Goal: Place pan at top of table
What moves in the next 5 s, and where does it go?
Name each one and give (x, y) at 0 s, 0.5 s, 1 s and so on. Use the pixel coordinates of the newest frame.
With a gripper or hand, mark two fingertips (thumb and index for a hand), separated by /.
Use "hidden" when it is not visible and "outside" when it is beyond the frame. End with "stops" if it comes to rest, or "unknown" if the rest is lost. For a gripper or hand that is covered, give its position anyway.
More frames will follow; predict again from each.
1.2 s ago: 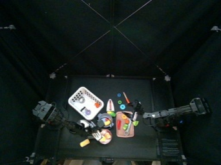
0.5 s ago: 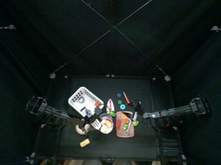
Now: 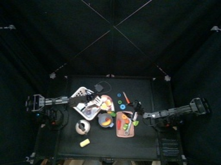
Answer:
pink toy pan with food: (105, 103) (105, 90) (105, 86) (104, 88) (104, 88) (104, 88) stops
left gripper: (101, 103)/(99, 104) (102, 91)/(99, 93) (104, 86)/(101, 88) (103, 87)/(101, 88) (103, 87)/(100, 89) (103, 87)/(100, 88) (103, 87)/(100, 88) (103, 87)/(101, 88) (103, 87)/(101, 89) (103, 87)/(101, 88) (102, 96)/(97, 97)
human hand: outside (85, 163)/(80, 156) (85, 161)/(81, 153) (85, 160)/(81, 151) (84, 160)/(81, 151) (84, 161)/(81, 152) (84, 162)/(82, 153) (85, 164)/(82, 155) (86, 164)/(84, 161) (86, 164)/(84, 162) outside

